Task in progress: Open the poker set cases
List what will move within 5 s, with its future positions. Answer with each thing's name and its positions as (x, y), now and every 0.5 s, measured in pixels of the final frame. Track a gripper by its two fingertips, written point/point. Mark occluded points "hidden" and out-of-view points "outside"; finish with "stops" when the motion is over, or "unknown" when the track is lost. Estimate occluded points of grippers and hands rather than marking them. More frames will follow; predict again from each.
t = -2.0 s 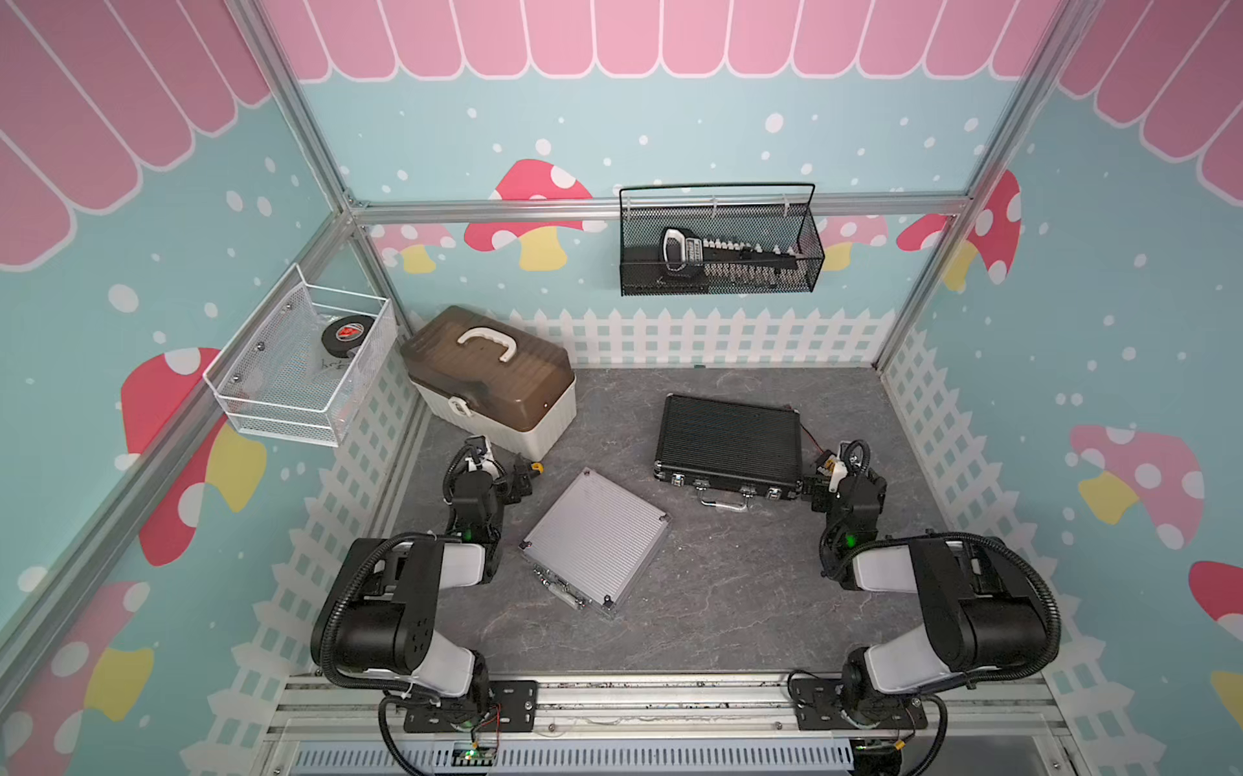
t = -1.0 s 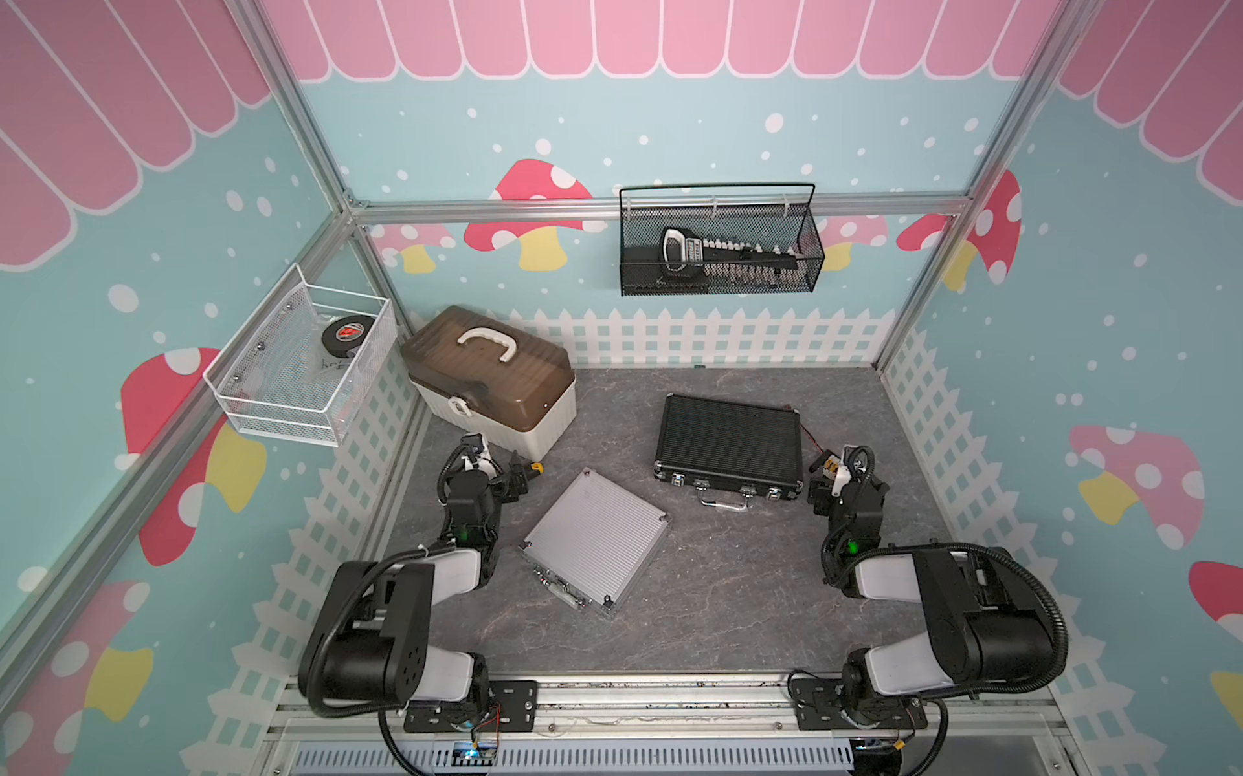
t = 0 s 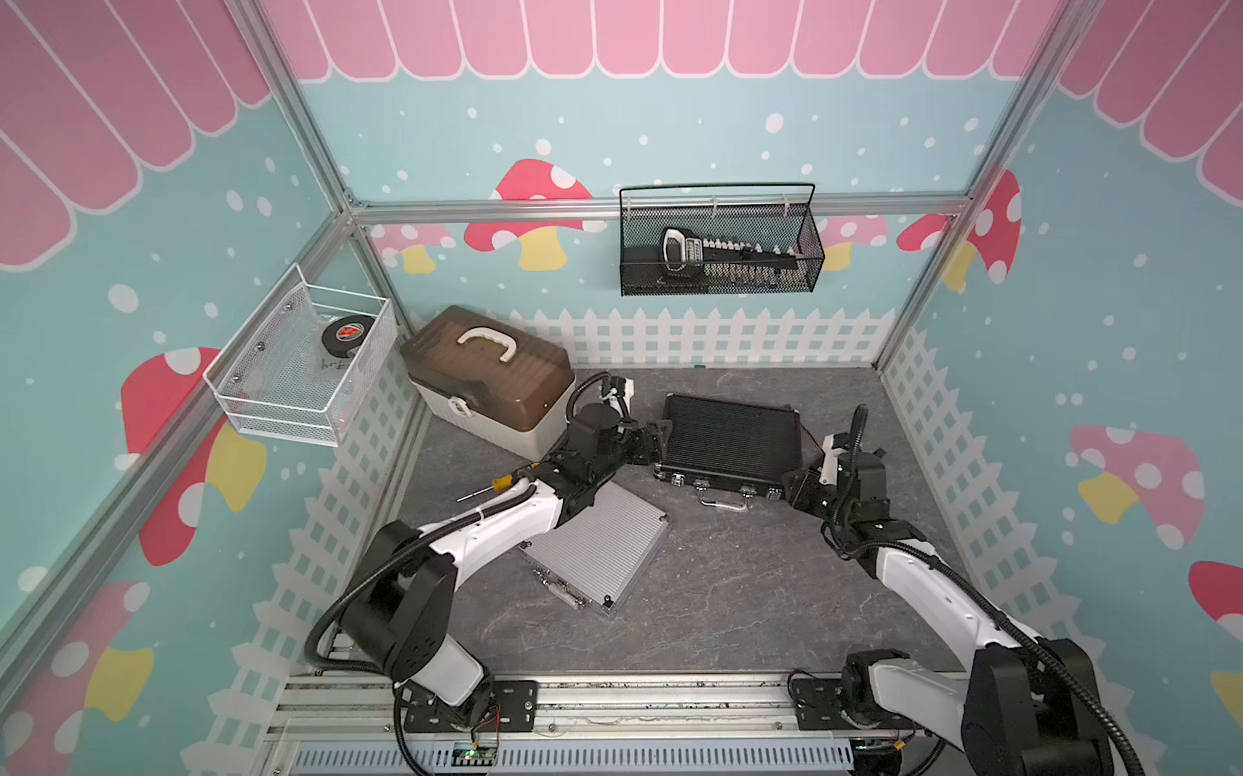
robot's left gripper: (635, 423)/(670, 424) (653, 447)/(685, 442) (663, 454)/(688, 446) (670, 458)/(695, 450) (668, 462)/(693, 454) (667, 469)/(691, 460) (653, 433)/(687, 437) (736, 486)/(744, 521) (738, 496)/(739, 523) (737, 488)/(738, 505) (739, 486)/(739, 493)
robot's right gripper: (785, 477)/(800, 484) (739, 502)/(758, 511) (737, 509)/(757, 519) (746, 503)/(766, 514) (751, 492)/(767, 501) (751, 497)/(756, 501) (753, 497)/(756, 499) (757, 497)/(760, 500) (756, 497)/(758, 499) (758, 493)/(760, 495) (759, 487)/(761, 490)

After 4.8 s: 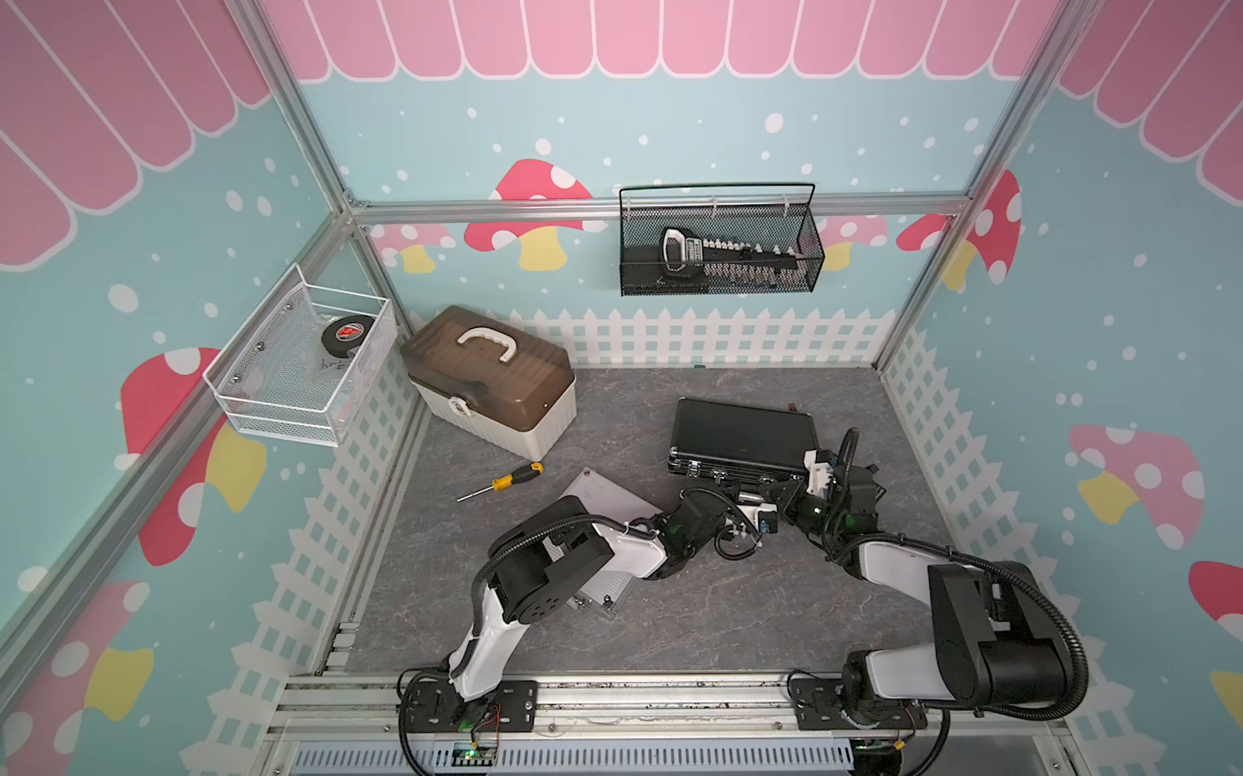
robot's right gripper: (760, 488)/(762, 491) (757, 484)/(759, 486) (755, 483)/(757, 485) (755, 480)/(757, 482) (756, 468)/(769, 476) (808, 456)/(831, 459) (786, 465)/(806, 446) (789, 483)/(803, 457) (802, 488)/(815, 461) (792, 505)/(800, 480) (786, 484)/(796, 462)

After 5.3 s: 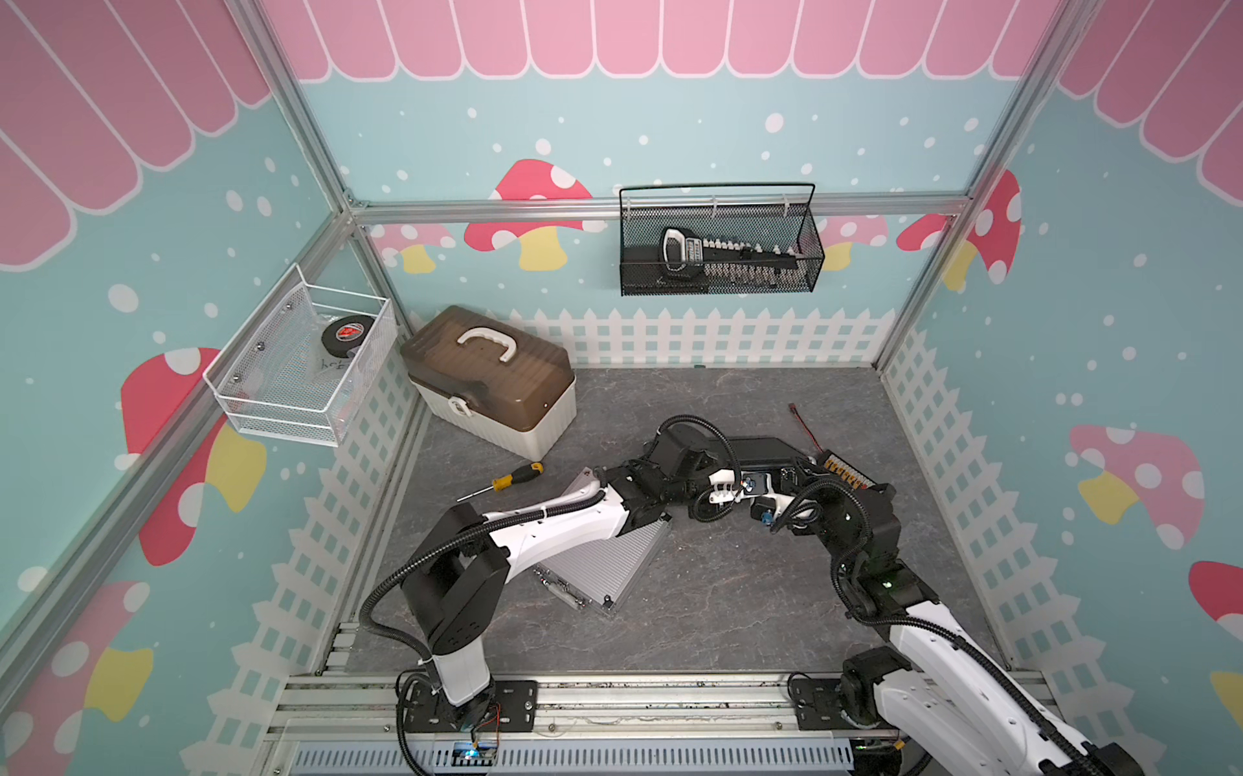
robot's right gripper: (786, 482)/(797, 460) (797, 474)/(810, 450) (797, 474)/(809, 450) (795, 476)/(806, 454) (796, 479)/(806, 456) (796, 479)/(805, 458) (798, 476)/(807, 456) (800, 473)/(810, 455) (800, 468)/(810, 451) stops

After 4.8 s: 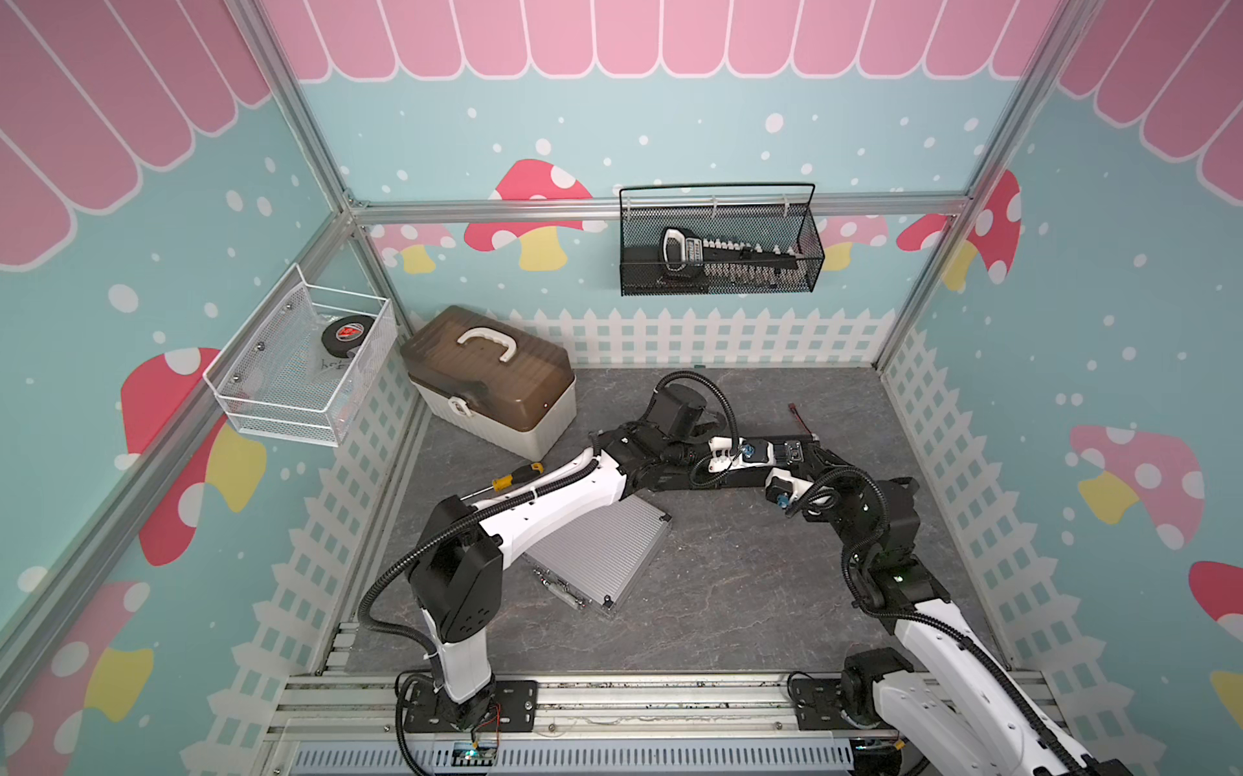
robot's left gripper: (749, 461)/(749, 467) (752, 485)/(752, 490) (756, 498)/(755, 503) (754, 495)/(753, 500) (754, 496)/(754, 501) (750, 491)/(750, 496) (745, 491)/(745, 496) (745, 491)/(744, 497) (744, 491)/(744, 496) (746, 493)/(745, 499) (732, 458)/(729, 493)
robot's right gripper: (803, 463)/(813, 447) (816, 441)/(829, 428) (794, 462)/(814, 439) (769, 506)/(780, 486) (766, 514)/(774, 496) (759, 506)/(767, 489) (758, 499)/(766, 483) (752, 499)/(759, 485) (753, 497)/(757, 489) stops

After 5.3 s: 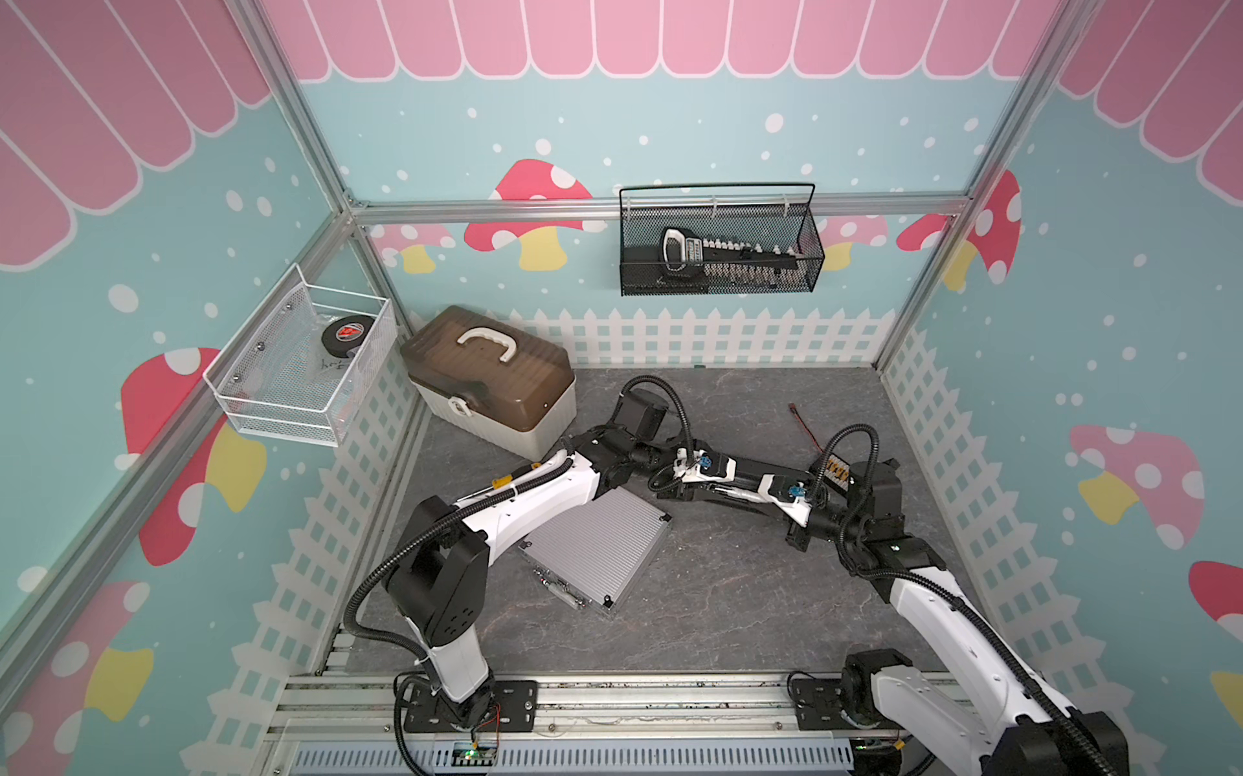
robot's left gripper: (725, 466)/(721, 497) (726, 488)/(725, 494) (729, 488)/(728, 493) (728, 488)/(727, 493) (731, 487)/(730, 492) (716, 452)/(717, 498) (693, 431)/(699, 470) stops

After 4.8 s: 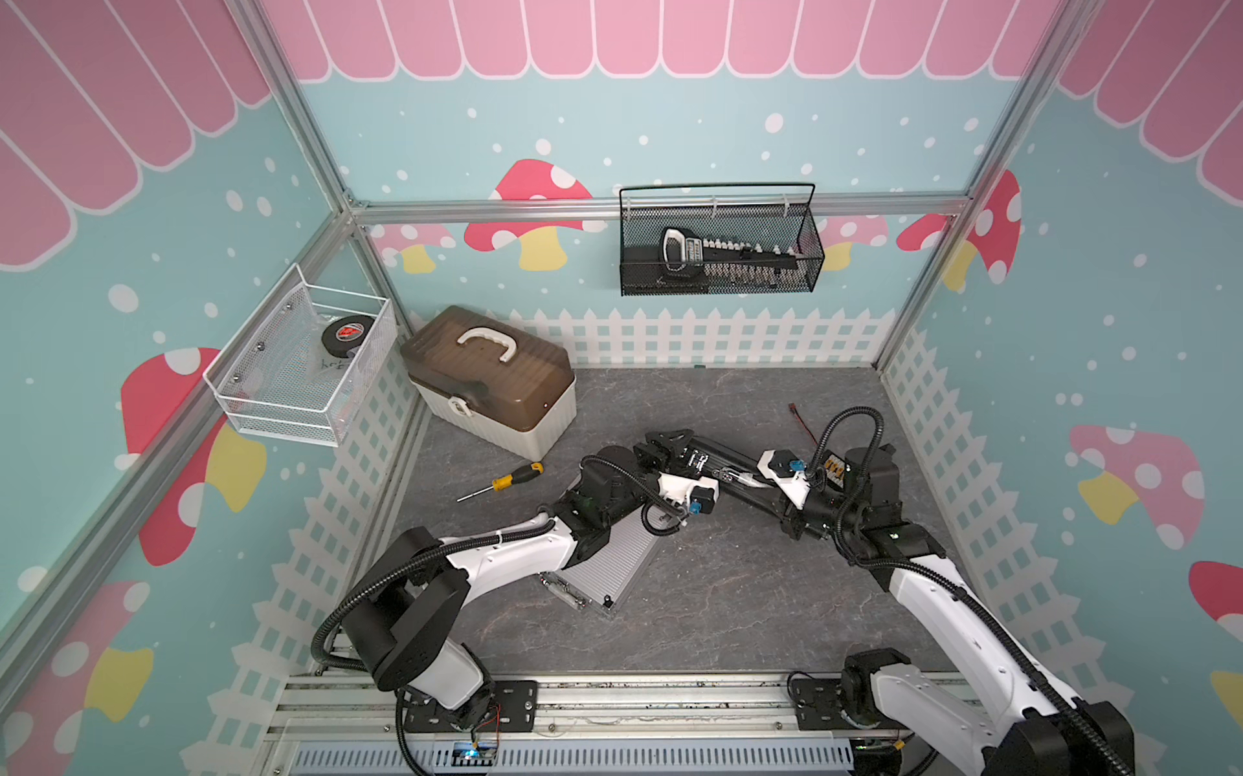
robot's left gripper: (692, 433)/(694, 467) (690, 439)/(691, 473) (689, 441)/(690, 475) (690, 440)/(692, 473) (690, 439)/(692, 471) (690, 437)/(691, 467) (692, 437)/(691, 466) (692, 436)/(692, 463) (691, 431)/(691, 458) (688, 410)/(691, 436) (676, 410)/(677, 445)
robot's right gripper: (746, 488)/(748, 484) (746, 488)/(748, 484) (746, 488)/(748, 484) (745, 489)/(748, 485) (745, 488)/(747, 484) (742, 488)/(744, 484) (741, 489)/(743, 485) (739, 488)/(742, 485) (739, 484)/(741, 480) (734, 492)/(736, 488) (728, 506)/(730, 502)

